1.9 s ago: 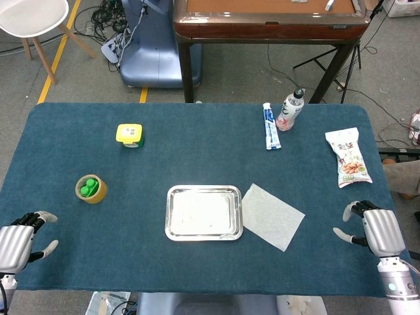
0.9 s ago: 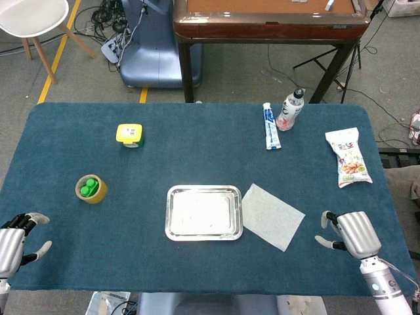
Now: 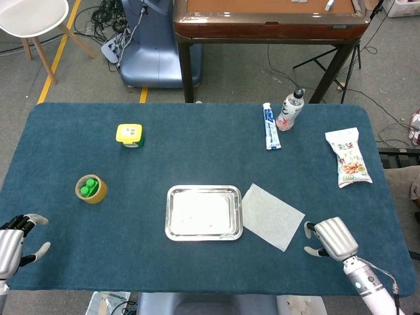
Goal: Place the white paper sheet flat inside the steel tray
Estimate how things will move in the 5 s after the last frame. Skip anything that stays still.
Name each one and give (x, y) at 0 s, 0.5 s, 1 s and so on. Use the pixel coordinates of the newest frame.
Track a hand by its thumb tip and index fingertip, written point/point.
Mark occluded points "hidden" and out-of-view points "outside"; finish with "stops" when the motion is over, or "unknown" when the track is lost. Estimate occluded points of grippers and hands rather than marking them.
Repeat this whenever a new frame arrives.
white paper sheet: (269, 217) (269, 217) (269, 217) (269, 216) (268, 216) (266, 214) (264, 209) (268, 211) (273, 212) (277, 209) (271, 205)
right robot hand: (305, 248)/(308, 238) (302, 249)/(304, 238) (295, 247)/(290, 226) (291, 247)/(287, 225) (288, 244)/(284, 223) (284, 241)/(280, 222) (281, 233)/(278, 224) (287, 226)/(285, 221) (295, 219)/(294, 216) (303, 210)/(301, 206) (301, 202)/(299, 198)

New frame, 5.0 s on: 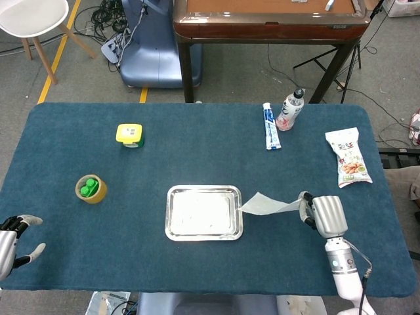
white paper sheet: (272, 205) (257, 205) (239, 205) (225, 210) (217, 216) (213, 227) (215, 231) (220, 233) (221, 232) (218, 228) (215, 224)
right robot hand: (302, 202)/(300, 198) (285, 199)/(282, 196) (265, 200)/(261, 197) (250, 206)/(247, 202) (243, 210)/(239, 206) (232, 219)/(229, 215) (231, 223)/(227, 218) (238, 227)/(234, 222) (240, 226)/(236, 221) (239, 223)/(234, 216) (239, 228)/(228, 213)

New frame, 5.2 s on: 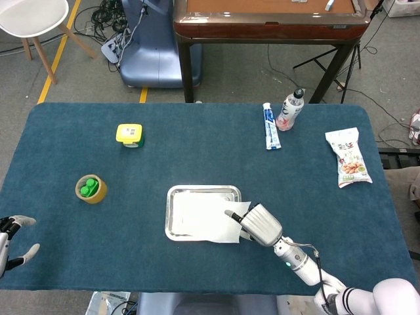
white paper sheet: (214, 221) (207, 219) (201, 215) (201, 213) (203, 213) (204, 214) stops
right robot hand: (239, 233)/(225, 212) (231, 232)/(217, 210) (228, 228)/(213, 206) (230, 220)/(216, 199) (234, 217)/(219, 195) (236, 218)/(221, 193) (243, 221)/(227, 195) (245, 222)/(229, 196) (234, 225)/(220, 206) (233, 234)/(218, 220) (232, 240)/(216, 227)

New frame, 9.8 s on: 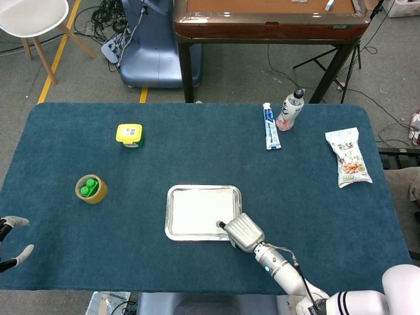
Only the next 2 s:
left robot hand: (33, 245)/(29, 222) (36, 246)/(33, 223) (40, 247)/(37, 224) (45, 248)/(42, 225) (47, 248)/(45, 225)
right robot hand: (230, 239)/(217, 224) (246, 233)/(236, 212) (271, 231)/(265, 207) (298, 235)/(298, 213) (309, 237)/(310, 215)

